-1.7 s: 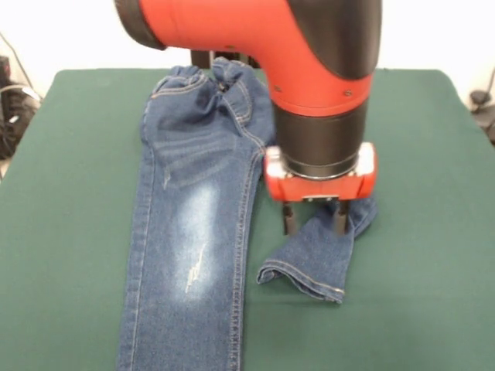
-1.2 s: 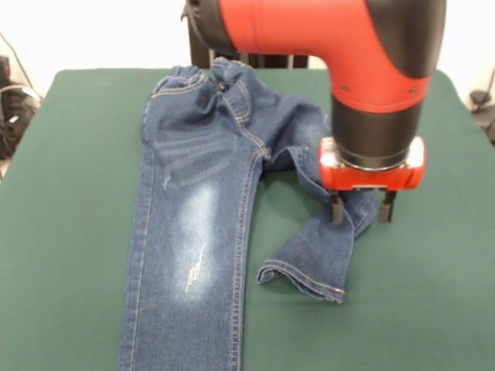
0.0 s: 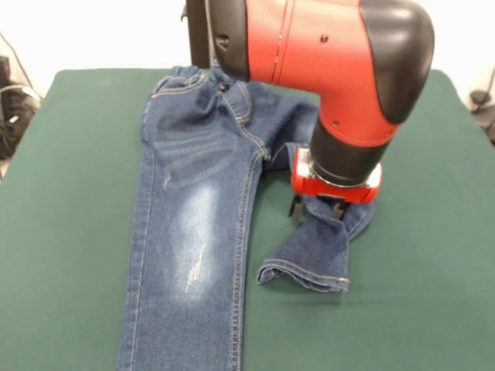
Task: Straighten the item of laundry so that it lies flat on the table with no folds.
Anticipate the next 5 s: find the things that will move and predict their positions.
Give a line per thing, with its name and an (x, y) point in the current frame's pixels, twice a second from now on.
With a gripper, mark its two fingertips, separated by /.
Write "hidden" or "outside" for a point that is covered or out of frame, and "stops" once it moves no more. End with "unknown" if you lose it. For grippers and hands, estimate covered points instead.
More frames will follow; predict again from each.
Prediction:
blue jeans: (230, 209) (230, 209) (230, 210) (229, 212) (228, 213) (230, 215) (237, 214) (240, 215) (242, 217) (245, 219) (249, 218)
gripper: (328, 224)/(299, 219) (328, 227)/(299, 221) (311, 226)/(311, 226) (315, 229)/(315, 229) (321, 244)/(321, 244) (347, 237)/(347, 237) (380, 231)/(380, 231) (393, 232)/(393, 232) (405, 242)/(405, 242) (439, 248)/(409, 246) (451, 245)/(420, 245)

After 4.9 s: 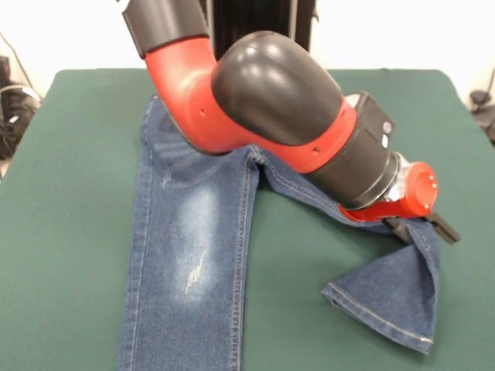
gripper: (452, 244)/(421, 244) (427, 256)/(392, 259) (405, 282)/(366, 287) (369, 310)/(319, 311) (358, 299)/(307, 299) (344, 279)/(297, 278) (337, 276)/(292, 275) (349, 272)/(304, 270) (359, 270)/(314, 269) (387, 274)/(344, 274) (417, 280)/(373, 281)

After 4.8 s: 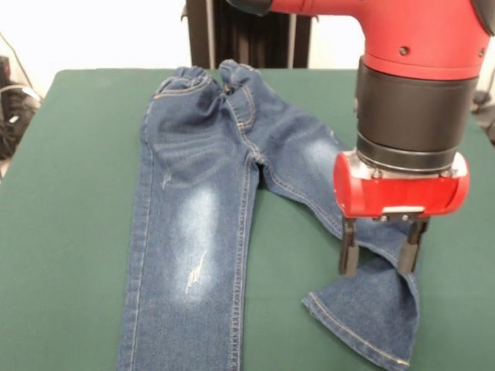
blue jeans: (246, 220) (246, 220) (246, 220) (247, 221) (249, 221) (249, 222) (242, 220) (246, 219) (256, 216) (261, 204) (263, 203)
gripper: (398, 277)/(355, 277) (423, 284)/(379, 285) (424, 299)/(383, 300) (426, 314)/(390, 314) (425, 316)/(401, 315) (421, 316)/(421, 316) (392, 321)/(392, 321) (371, 318)/(371, 318) (445, 294)/(445, 294) outside (490, 197)/(490, 197)

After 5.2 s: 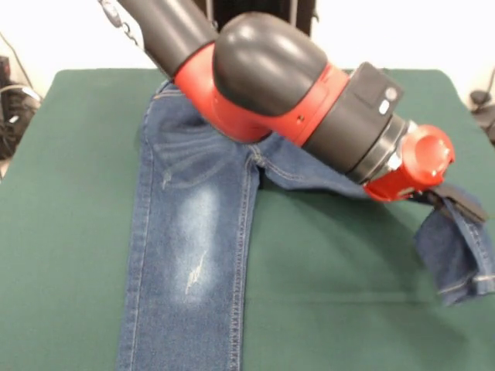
gripper: (482, 226)/(481, 226) (492, 239)/(468, 242) outside/(475, 246) outside outside (490, 286)/(490, 286) (442, 309)/(432, 309) (404, 331)/(379, 328) (399, 317)/(373, 315) (394, 301)/(368, 301) (390, 305)/(366, 304)

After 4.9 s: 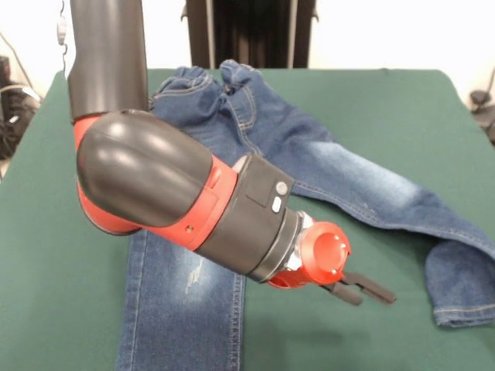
gripper: (388, 305)/(364, 304) (427, 302)/(401, 300) (462, 285)/(435, 285) (473, 240)/(443, 246) (490, 228)/(455, 237) outside/(485, 236) outside/(485, 234) (472, 239)/(438, 247) (480, 237)/(445, 247) (475, 241)/(437, 251) (462, 264)/(422, 273)

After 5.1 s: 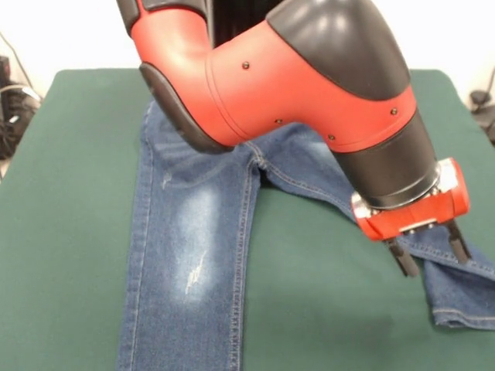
gripper: (463, 266)/(423, 275) (469, 268)/(429, 276) (471, 267)/(433, 275) (477, 261)/(439, 269) (490, 258)/(451, 266) outside/(479, 259) (492, 265)/(455, 273) (488, 272)/(451, 279) (468, 292)/(444, 296) (443, 303)/(443, 303) (435, 308)/(435, 308)

